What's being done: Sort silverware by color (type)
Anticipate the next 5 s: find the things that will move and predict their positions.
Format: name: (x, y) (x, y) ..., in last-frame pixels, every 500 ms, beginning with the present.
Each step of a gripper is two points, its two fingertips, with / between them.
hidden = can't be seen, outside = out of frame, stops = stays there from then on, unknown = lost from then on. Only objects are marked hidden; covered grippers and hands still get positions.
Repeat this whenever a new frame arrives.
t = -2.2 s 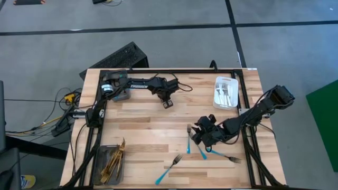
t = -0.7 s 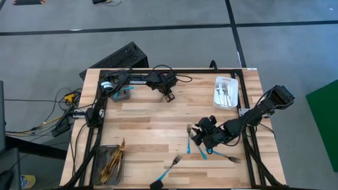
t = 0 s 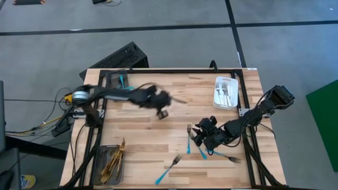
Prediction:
gold fork: (172, 99) (146, 123) (120, 148) (116, 160) (116, 166) stops
robot's left gripper: (163, 100)/(163, 100) (134, 137)/(134, 137) (120, 150)/(120, 150) (115, 153)/(115, 154) (117, 148)/(119, 152) (126, 137)/(129, 142) (124, 122)/(127, 126) (131, 120)/(134, 125) (136, 120)/(139, 124) (144, 124)/(146, 128) (145, 124)/(147, 128)
robot's right gripper: (192, 129)/(195, 125) (190, 124)/(194, 121) (190, 126)/(193, 123) (189, 125)/(192, 122) (189, 126)/(192, 123) (198, 130)/(201, 127) (194, 139)/(197, 135) (193, 144)/(196, 139) (192, 142)/(194, 138) (195, 145)/(199, 140) (196, 142)/(197, 141)

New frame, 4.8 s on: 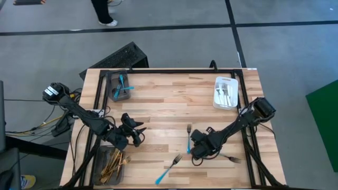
blue-handled fork: hidden hidden (172, 132) (167, 123) (163, 114) (143, 97) hidden (117, 88) (118, 89) (117, 89) hidden
blue-handled fork: (189, 139) (183, 139) (179, 138) stops
robot's left gripper: (144, 124)/(146, 128) (148, 125)/(150, 129) (157, 126)/(158, 131) (159, 117)/(161, 121) (163, 112)/(163, 112) (145, 90)/(145, 90) (124, 69)/(124, 69) (120, 77)/(120, 77) (117, 77)/(120, 81) (128, 77)/(132, 81) (139, 93)/(142, 99)
robot's right gripper: (198, 143)/(200, 139) (187, 139)/(187, 138) (166, 129)/(166, 129) (166, 118)/(166, 118) (166, 118)/(167, 117) (166, 121)/(169, 118) (166, 123)/(168, 120) (167, 123)/(169, 120) (176, 124)/(178, 121) (199, 133)/(202, 130) (217, 150)/(219, 146)

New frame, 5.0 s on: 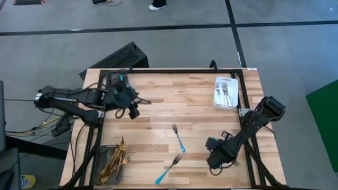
blue-handled fork: (226, 152) (225, 152) (225, 152) (217, 144) (204, 132) (191, 119) hidden hidden hidden hidden (119, 83)
robot's left gripper: (139, 93)/(142, 99) (144, 102)/(147, 108) (145, 106)/(147, 112) (157, 111)/(160, 117) (173, 123)/(174, 130) (175, 110)/(177, 116) (178, 106)/(181, 111) (179, 108)/(179, 108) (137, 82)/(137, 82) (122, 81)/(122, 81) (118, 84)/(118, 84)
robot's right gripper: (217, 150)/(219, 146) (223, 152)/(225, 148) (224, 152)/(226, 150) (209, 139)/(209, 139) (193, 130)/(193, 129) (186, 117)/(186, 117) (185, 114)/(185, 113) stops

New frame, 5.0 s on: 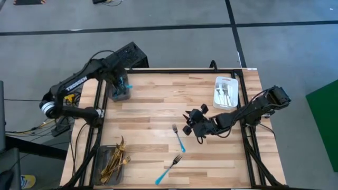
blue-handled fork: (179, 138) (179, 138) (179, 138) (179, 138) (179, 140) (176, 135) (171, 128) (169, 128) (170, 127) (171, 125) (170, 122)
robot's left gripper: (118, 84)/(118, 84) (116, 79)/(119, 81) (122, 74)/(126, 78) (131, 85)/(133, 91) (141, 97)/(143, 104) (150, 114)/(150, 120) (154, 117)/(154, 122) (153, 117)/(154, 122) (152, 116)/(153, 121) (152, 115)/(154, 120) (155, 114)/(156, 119)
robot's right gripper: (183, 114)/(186, 111) (181, 119)/(184, 115) (176, 130)/(179, 127) (177, 135)/(179, 132) (179, 136)/(180, 134) (173, 131)/(173, 131) (168, 121)/(169, 120) (167, 126)/(170, 122) (171, 126)/(171, 125) (168, 122)/(168, 122) (167, 119)/(167, 119)

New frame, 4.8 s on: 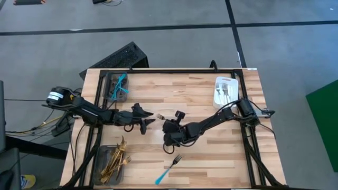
blue-handled fork: (171, 122) (170, 122) (170, 122) (169, 122) (160, 119) (144, 112) hidden (118, 92) (117, 91) stops
robot's left gripper: (154, 115)/(155, 119) (154, 110)/(156, 115) (155, 113)/(157, 117) (157, 115)/(157, 117) (157, 118)/(157, 118) (146, 108)/(146, 108) (117, 87)/(117, 87) (106, 84)/(106, 84) (107, 85)/(110, 87) (123, 90)/(127, 94) (131, 96)/(134, 101)
robot's right gripper: (167, 120)/(167, 119) (167, 119)/(167, 119) (166, 119)/(167, 119) (165, 120)/(165, 120) (165, 120)/(165, 119) (166, 121)/(167, 119) (166, 122)/(167, 120) (170, 120)/(171, 118) (170, 126)/(170, 124) (172, 147)/(172, 145) (174, 162)/(172, 160)

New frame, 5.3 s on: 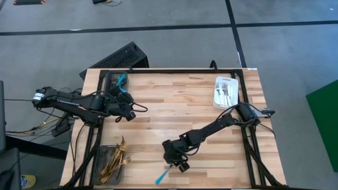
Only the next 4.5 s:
blue-handled fork: (168, 169) (166, 164) (164, 150) (157, 128) (152, 124) (146, 121) (138, 122) (135, 122) (132, 120) (133, 119)
robot's left gripper: (131, 97)/(134, 102) (131, 95)/(134, 100) (131, 94)/(134, 99) (143, 109)/(144, 115) (149, 113)/(149, 118) (148, 119)/(148, 123) (139, 112)/(142, 117) (138, 115)/(138, 115) (136, 105)/(136, 105) (130, 110)/(131, 111)
robot's right gripper: (171, 166)/(168, 161) (174, 164)/(171, 159) (170, 148)/(169, 147) (160, 128)/(160, 128) (154, 123)/(154, 122) (157, 119)/(158, 118) (162, 122)/(163, 120) (165, 121)/(166, 119) (165, 121)/(165, 119) (166, 124)/(167, 122)

